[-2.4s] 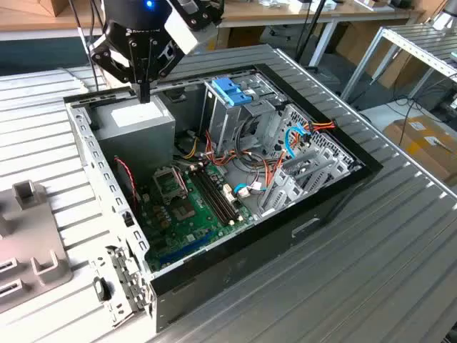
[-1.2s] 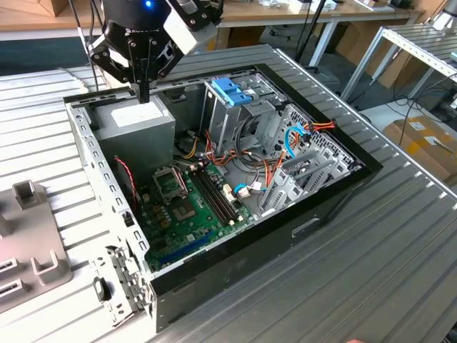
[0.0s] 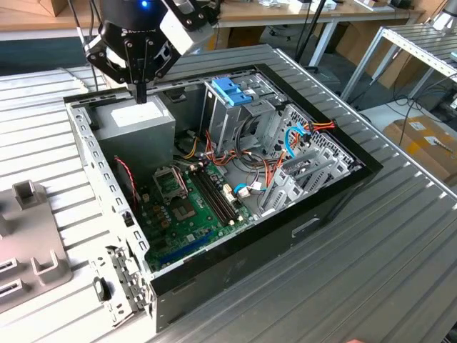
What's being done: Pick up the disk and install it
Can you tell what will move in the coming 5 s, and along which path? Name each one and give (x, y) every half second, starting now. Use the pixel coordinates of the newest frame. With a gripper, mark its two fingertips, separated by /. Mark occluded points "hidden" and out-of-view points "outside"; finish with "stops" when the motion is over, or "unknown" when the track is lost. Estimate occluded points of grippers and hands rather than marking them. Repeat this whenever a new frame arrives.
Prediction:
gripper: (144, 104)/(144, 104) (142, 104)/(142, 104) (141, 104)/(140, 105) (139, 105)/(138, 105) (137, 105)/(136, 105) (135, 106)/(135, 106) (133, 106)/(132, 106) (130, 107)/(130, 107) (127, 107)/(126, 108) (125, 108)/(124, 108) (123, 108)/(123, 108)

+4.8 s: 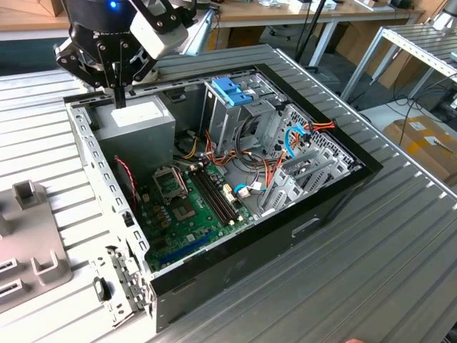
gripper: (124, 108)/(123, 108) (122, 109)/(122, 109) (120, 109)/(119, 109) (118, 110)/(117, 110) (116, 110)/(115, 110) (114, 111)/(113, 111) (110, 111)/(110, 111) (106, 112)/(106, 112) (103, 113)/(102, 113) (99, 114)/(99, 114) (96, 115)/(95, 115)

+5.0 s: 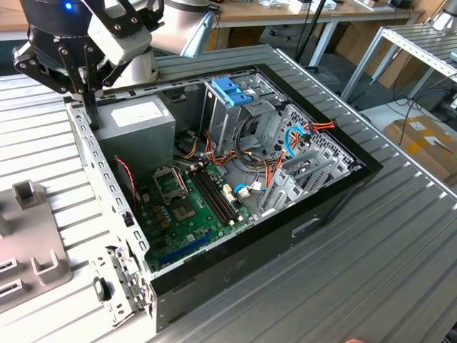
gripper: (96, 115)/(95, 115) (93, 115)/(92, 116) (89, 116)/(88, 116) (85, 117)/(85, 117) (80, 118)/(80, 118) (74, 120)/(74, 120) (67, 121)/(67, 121) (60, 123)/(59, 123) (54, 124)/(54, 124) (48, 126)/(48, 126) (42, 127)/(42, 127)

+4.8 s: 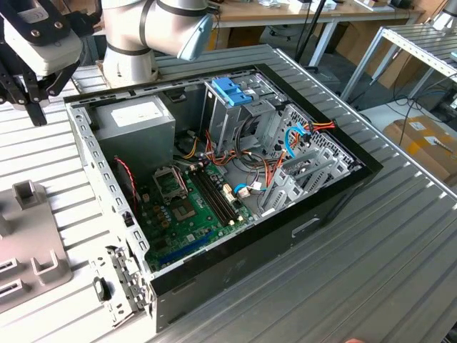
gripper: (45, 127)/(44, 127) (37, 129)/(36, 129) (30, 130)/(29, 130) (20, 133)/(19, 133) (7, 136)/(6, 136) (6, 136)/(5, 136) (5, 135)/(4, 136) (2, 133)/(1, 133) outside outside outside

